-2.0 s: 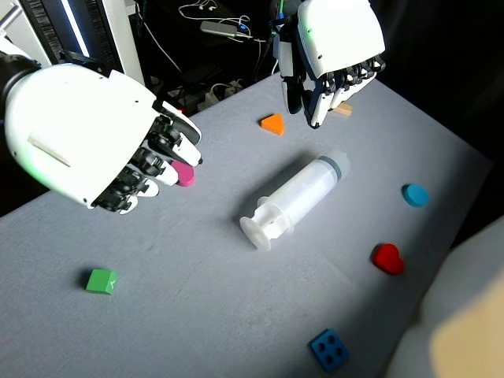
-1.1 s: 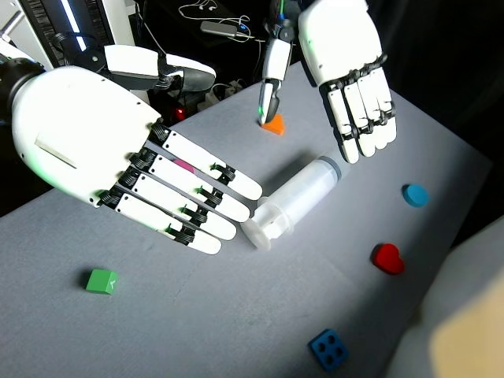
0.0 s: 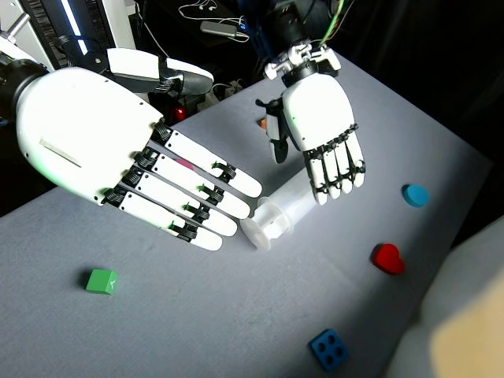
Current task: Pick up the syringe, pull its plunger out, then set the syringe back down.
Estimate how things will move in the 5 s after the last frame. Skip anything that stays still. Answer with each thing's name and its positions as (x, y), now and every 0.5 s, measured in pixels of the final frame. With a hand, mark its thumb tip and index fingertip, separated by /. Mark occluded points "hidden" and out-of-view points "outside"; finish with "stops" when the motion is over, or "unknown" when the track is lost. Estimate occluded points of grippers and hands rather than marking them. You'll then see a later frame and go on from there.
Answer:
large clear plastic syringe: (296, 198) (296, 198) (295, 197) (294, 195) (296, 198) (295, 197) (304, 195) (315, 192) (330, 185) (333, 179) (332, 179)
left white robot hand: (213, 80)/(261, 191) (213, 80)/(261, 191) (213, 80)/(261, 191) (213, 80)/(262, 189) (213, 80)/(263, 188) (213, 80)/(263, 188) (208, 91)/(265, 183) (200, 106)/(267, 176) (195, 137)/(265, 209) (217, 164)/(283, 224) (248, 177)/(308, 231)
right white robot hand: (280, 162)/(322, 204) (274, 173)/(318, 212) (270, 184)/(313, 222) (267, 188)/(311, 230) (270, 193)/(313, 236) (270, 193)/(309, 228) (277, 188)/(316, 224) (285, 182)/(326, 222) (298, 175)/(339, 217) (302, 169)/(346, 210) (302, 169)/(345, 210)

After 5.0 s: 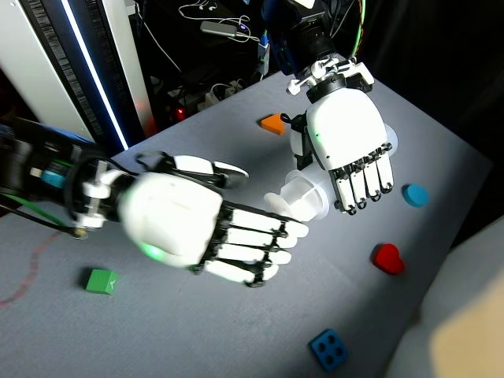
large clear plastic syringe: (332, 179) (333, 178) (334, 178) (334, 178) (331, 181) (321, 188) (311, 195) (302, 199) (292, 205) (286, 208) (286, 207)
left white robot hand: (248, 177)/(308, 231) (278, 178)/(340, 226) (289, 179)/(350, 222) (288, 180)/(343, 223) (284, 182)/(329, 221) (275, 185)/(318, 223) (262, 192)/(303, 229) (242, 204)/(281, 242) (224, 218)/(260, 258) (214, 228)/(248, 270) (213, 230)/(247, 272)
right white robot hand: (302, 169)/(345, 210) (303, 169)/(346, 210) (304, 169)/(347, 211) (304, 170)/(347, 211) (302, 171)/(345, 213) (296, 173)/(338, 217) (293, 175)/(335, 220) (293, 176)/(336, 221) (294, 176)/(338, 222) (296, 176)/(341, 221) (300, 175)/(345, 219)

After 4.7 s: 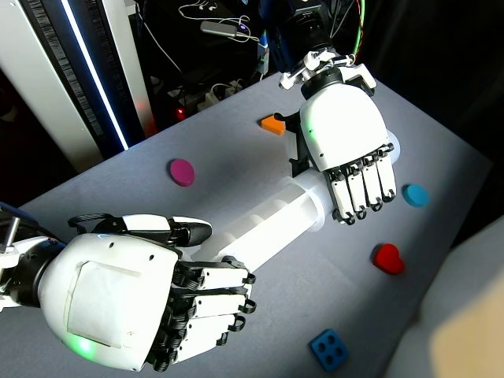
large clear plastic syringe: (284, 208) (287, 206) (292, 207) (296, 210) (291, 210) (277, 216) (272, 224) (271, 226) (273, 226) stops
left white robot hand: (211, 231)/(245, 272) (214, 230)/(248, 271) (217, 234)/(261, 278) (223, 222)/(289, 299) (225, 156)/(306, 279) (223, 110)/(299, 236) (230, 131)/(289, 251) (236, 133)/(290, 251) (238, 134)/(293, 245) (237, 138)/(288, 252) (237, 133)/(284, 246)
right white robot hand: (297, 176)/(342, 220) (301, 174)/(347, 218) (303, 173)/(349, 214) (303, 172)/(348, 211) (298, 174)/(341, 212) (286, 184)/(324, 224) (282, 194)/(317, 235) (282, 198)/(318, 238) (282, 199)/(320, 243) (271, 203)/(320, 254) (255, 206)/(324, 255)

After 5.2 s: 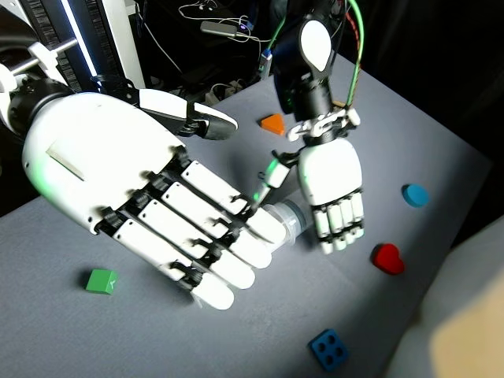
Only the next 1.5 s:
left white robot hand: (237, 126)/(284, 235) (234, 106)/(274, 215) (229, 107)/(273, 203) (224, 113)/(273, 200)
right white robot hand: (254, 206)/(328, 253) (272, 195)/(357, 244) (296, 178)/(399, 221) (303, 168)/(391, 210)

